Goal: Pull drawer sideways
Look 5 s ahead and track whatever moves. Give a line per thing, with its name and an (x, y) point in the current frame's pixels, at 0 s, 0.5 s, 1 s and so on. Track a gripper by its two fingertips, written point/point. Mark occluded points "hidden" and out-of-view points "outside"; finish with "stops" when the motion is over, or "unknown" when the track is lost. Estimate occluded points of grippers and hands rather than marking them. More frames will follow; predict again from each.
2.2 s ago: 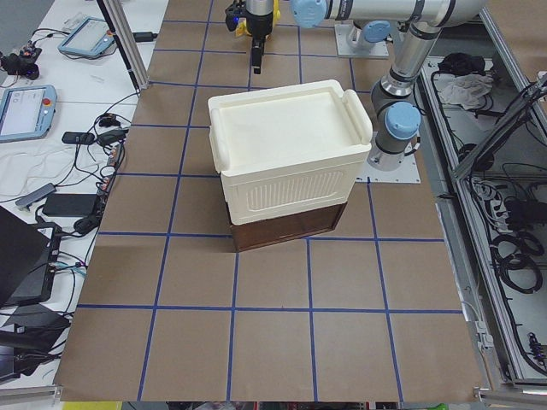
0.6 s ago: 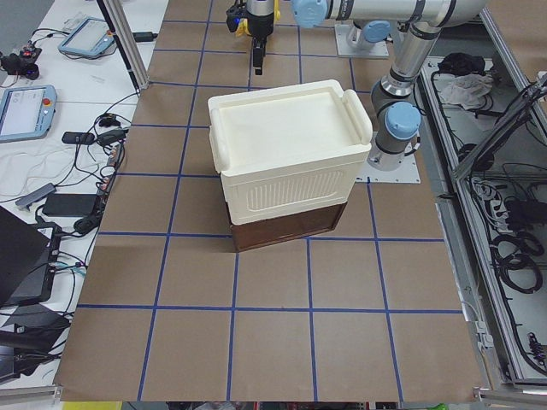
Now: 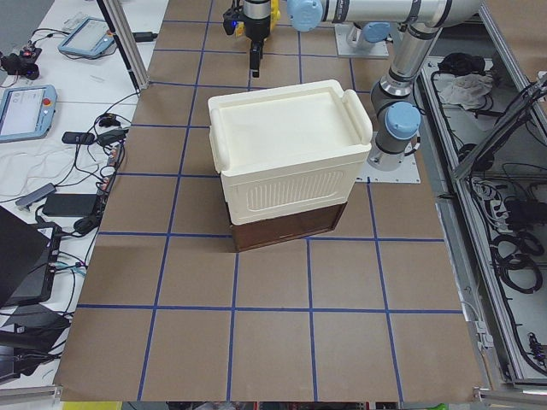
black two-finger gripper: (256, 77)/(256, 71) (253, 82)/(253, 77) (251, 91)/(251, 85) (249, 106)/(249, 100) (246, 121)/(246, 115) (245, 131)/(245, 124) (246, 137)/(246, 130) (246, 143)/(246, 136) (249, 146)/(249, 140) stops

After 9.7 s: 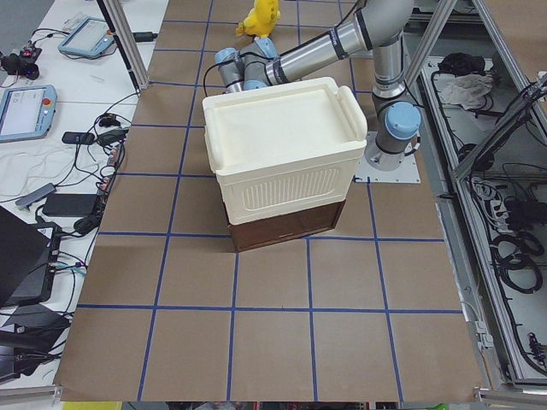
black two-finger gripper: (245, 148)/(245, 141) (245, 147)/(245, 140) (245, 146)/(245, 139) (245, 144)/(245, 137) (245, 143)/(245, 136) (245, 140)/(245, 133) (245, 137)/(245, 130) (245, 134)/(245, 127) (246, 130)/(246, 124) (246, 127)/(246, 120) (246, 125)/(246, 118)

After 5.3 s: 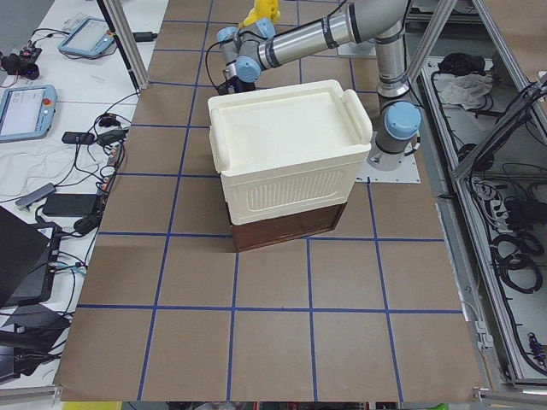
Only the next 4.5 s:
black two-finger gripper: (245, 124)/(245, 117) (245, 123)/(245, 116) (244, 121)/(244, 114) (244, 118)/(244, 111) (242, 107)/(242, 100) (241, 91)/(240, 84) (239, 75)/(238, 69) (241, 69)/(240, 63) (245, 70)/(245, 64) (249, 71)/(249, 65)

